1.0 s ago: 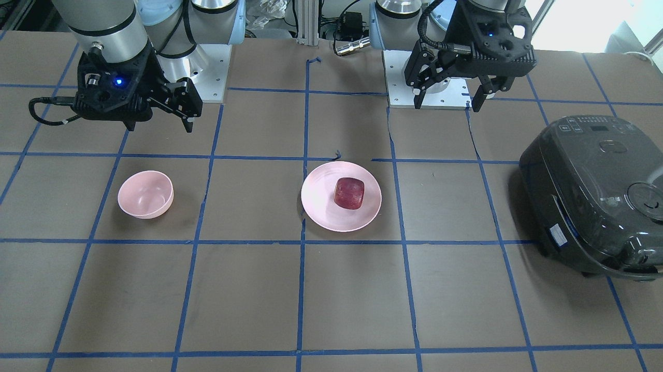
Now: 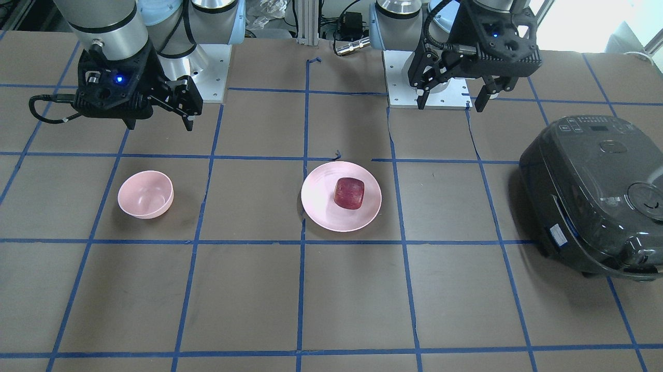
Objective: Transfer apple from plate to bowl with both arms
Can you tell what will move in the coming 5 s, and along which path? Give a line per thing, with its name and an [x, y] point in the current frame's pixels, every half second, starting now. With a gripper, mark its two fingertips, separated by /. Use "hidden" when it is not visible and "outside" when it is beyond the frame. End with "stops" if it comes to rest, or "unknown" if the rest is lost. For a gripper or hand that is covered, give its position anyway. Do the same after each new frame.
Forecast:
robot's left gripper: [476, 109]/[423, 107] [476, 109]/[423, 107] [477, 108]/[424, 106] [476, 116]/[424, 115] [448, 122]/[398, 124] [397, 142]/[352, 142] [374, 176]/[335, 174] [368, 191]/[332, 187] [365, 196]/[333, 192] [362, 201]/[334, 198] [358, 201]/[328, 201]
robot's right gripper: [189, 128]/[137, 127] [189, 128]/[137, 127] [189, 128]/[137, 127] [189, 128]/[137, 127] [189, 128]/[137, 127] [179, 133]/[126, 132] [116, 164]/[66, 164] [122, 192]/[79, 198] [138, 201]/[101, 206] [137, 204]/[120, 206] [129, 199]/[127, 199]

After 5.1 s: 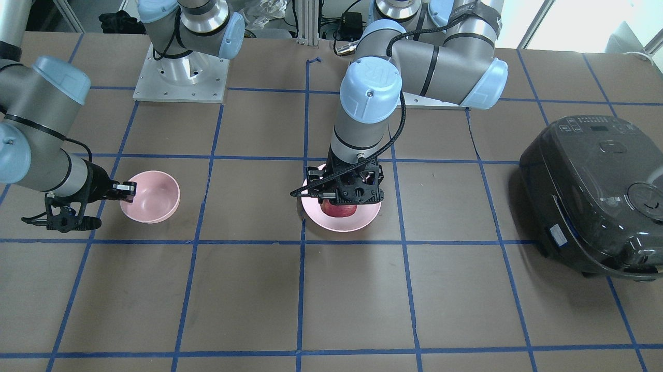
dark red apple: [339, 202] [332, 200] [324, 198] [317, 196] [291, 195] [265, 194] [257, 196] [255, 198] stops
small pink bowl: [149, 196] [183, 197] [218, 198] [252, 199] stops
robot's left gripper: [355, 199]/[325, 201] [337, 193]/[306, 198] [331, 191]/[301, 196] [330, 191]/[300, 196] [309, 183]/[279, 189] [276, 186]/[248, 194] [267, 192]/[240, 199] [267, 195]/[240, 202] [281, 188]/[241, 196] [321, 141]/[275, 142] [391, 117]/[341, 112]
robot's right gripper: [133, 198]/[130, 198] [186, 204]/[184, 204] [228, 203]/[227, 203] [236, 202]/[230, 203] [213, 205]/[178, 209] [146, 202]/[102, 202] [138, 197]/[94, 196] [136, 194]/[92, 193] [128, 194]/[82, 192] [122, 169]/[74, 161] [165, 144]/[115, 137]

